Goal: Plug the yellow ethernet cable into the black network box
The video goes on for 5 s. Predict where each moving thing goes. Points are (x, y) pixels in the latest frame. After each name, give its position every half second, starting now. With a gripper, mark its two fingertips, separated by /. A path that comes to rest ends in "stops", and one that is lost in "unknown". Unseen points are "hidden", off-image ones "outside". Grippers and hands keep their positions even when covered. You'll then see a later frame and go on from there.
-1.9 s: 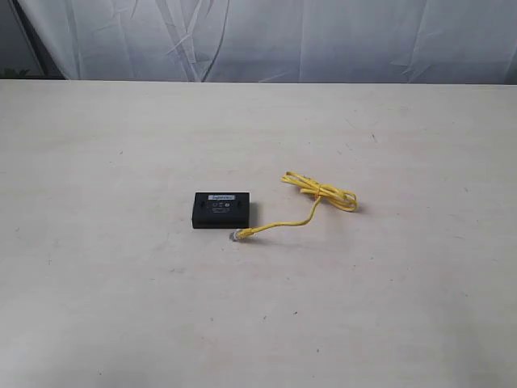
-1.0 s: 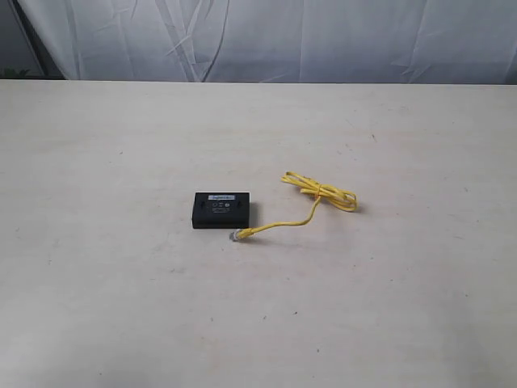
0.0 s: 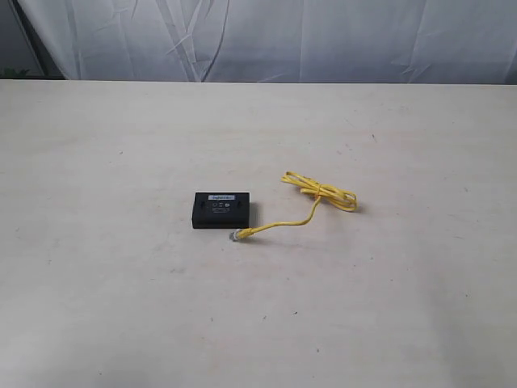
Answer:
robot's right gripper: outside outside outside outside outside (494, 156)/(494, 156) (330, 166)/(330, 166) (265, 214)/(265, 214) (250, 218)/(250, 218) (244, 238)/(256, 224) (251, 240)/(253, 238)

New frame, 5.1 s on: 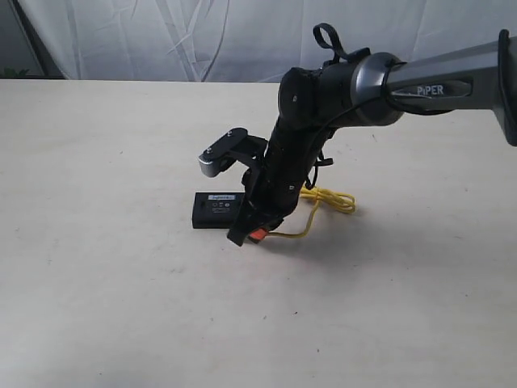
yellow ethernet cable: (307, 207) (311, 209) (316, 212) (325, 220) (328, 223) (327, 222) (327, 222) (327, 222) (327, 222) (330, 223) (345, 229)
robot's left gripper: outside outside outside outside outside outside outside outside outside (87, 190)/(88, 190) (183, 162)/(183, 162)
robot's right gripper: (250, 240)/(252, 238) (251, 239)/(253, 238) (260, 234)/(262, 232) (272, 230)/(274, 229) (268, 230)/(270, 228) (268, 232)/(270, 231) (267, 232)/(269, 230) (267, 232)/(269, 230) (267, 232)/(269, 230) (267, 231)/(269, 230) (277, 246)/(279, 245)

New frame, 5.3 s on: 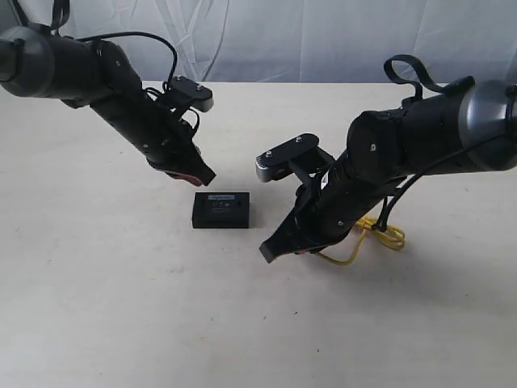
yellow ethernet cable: (355, 233) (354, 232) (355, 220) (352, 214) (352, 215) (325, 219) (313, 219) stops
robot's left gripper: (200, 181)/(200, 181) (197, 208)/(197, 209) (179, 204)/(180, 204) (151, 183)/(152, 183) (133, 155)/(133, 155) (137, 169)/(137, 169) (146, 188)/(146, 188) (175, 187)/(176, 187) (191, 200)/(191, 200) (194, 202)/(194, 202) (195, 203)/(195, 203)
robot's right gripper: (293, 248)/(295, 247) (293, 244)/(295, 243) (285, 222)/(287, 221) (283, 217)/(284, 215) (282, 222)/(284, 220) (259, 239)/(261, 237) (248, 236)/(249, 234) (250, 245)/(251, 242) (248, 239)/(249, 237) (249, 245)/(251, 243) (246, 243)/(248, 241)

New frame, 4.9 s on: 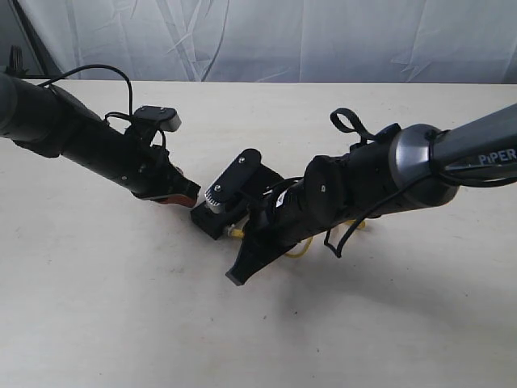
black network box: (221, 211) (221, 211) (219, 205) (215, 201) (213, 199) (212, 196) stops
yellow ethernet cable: (311, 221) (306, 222) (306, 218) (306, 215) (306, 210) (306, 210) (305, 209) (304, 207) (303, 205) stops
robot's left gripper: (195, 203)/(195, 203) (195, 204)/(196, 204) (195, 205)/(195, 205) (194, 204)/(194, 205) (193, 204)/(193, 204) (192, 203)/(192, 203) (192, 203)/(192, 203) (191, 206)/(191, 207) (187, 211)/(187, 211) (178, 197)/(179, 198) (178, 196)/(178, 197)
robot's right gripper: (247, 243)/(249, 241) (242, 245)/(243, 243) (240, 236)/(242, 234) (243, 234)/(244, 232) (240, 223)/(241, 221) (241, 223)/(243, 222) (241, 223)/(243, 221) (239, 211)/(240, 209) (239, 216)/(241, 214) (239, 217)/(241, 215) (239, 222)/(241, 220)

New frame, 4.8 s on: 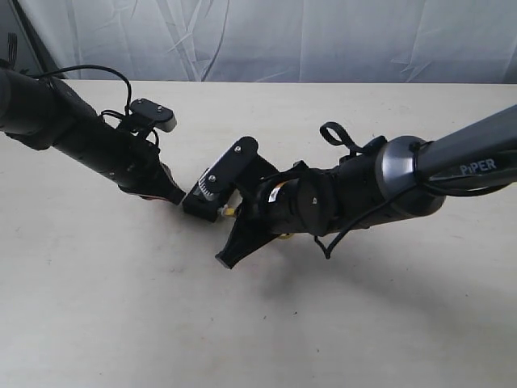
yellow ethernet cable: (303, 206) (295, 207) (291, 207) (292, 208) (293, 207) (296, 205) (297, 205) (297, 204) (298, 204) (295, 198) (298, 206)
robot's left gripper: (178, 197)/(178, 197) (177, 196)/(178, 196) (178, 197)/(178, 197) (180, 201)/(180, 202) (180, 201)/(180, 202) (180, 202)/(180, 202) (169, 196)/(169, 196) (169, 196)/(169, 196) (169, 196)/(169, 196) (169, 196)/(169, 196) (180, 184)/(180, 184)
robot's right gripper: (240, 218)/(241, 216) (225, 224)/(227, 222) (227, 224)/(228, 222) (230, 230)/(232, 228) (219, 247)/(243, 224) (209, 206)/(242, 185) (219, 227)/(243, 204) (216, 235)/(236, 210) (226, 230)/(231, 224) (225, 209)/(231, 203) (238, 218)/(244, 212)

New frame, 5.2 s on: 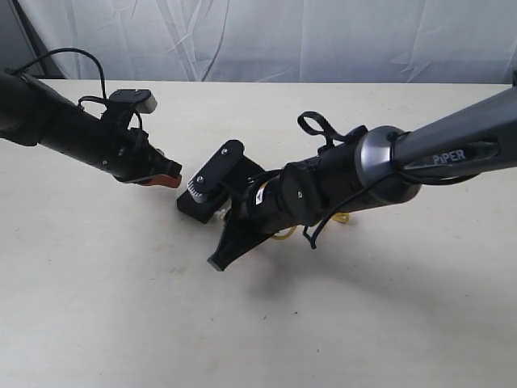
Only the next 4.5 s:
yellow ethernet cable: (299, 209) (298, 209) (293, 209) (288, 210) (288, 209) (286, 207) (285, 206) (283, 203) (286, 203) (291, 205)
robot's left gripper: (180, 184)/(180, 184) (185, 196)/(186, 196) (186, 196)/(186, 196) (186, 196)/(186, 196) (184, 195)/(185, 195) (184, 194)/(184, 194) (187, 193)/(187, 193) (193, 199)/(193, 199) (184, 194)/(185, 194) (171, 180)/(171, 180)
robot's right gripper: (230, 228)/(235, 222) (229, 230)/(234, 223) (213, 233)/(218, 226) (213, 233)/(218, 226) (212, 227)/(218, 221) (211, 223)/(216, 216) (208, 225)/(213, 219) (193, 237)/(222, 204) (188, 231)/(220, 196) (186, 223)/(219, 188)

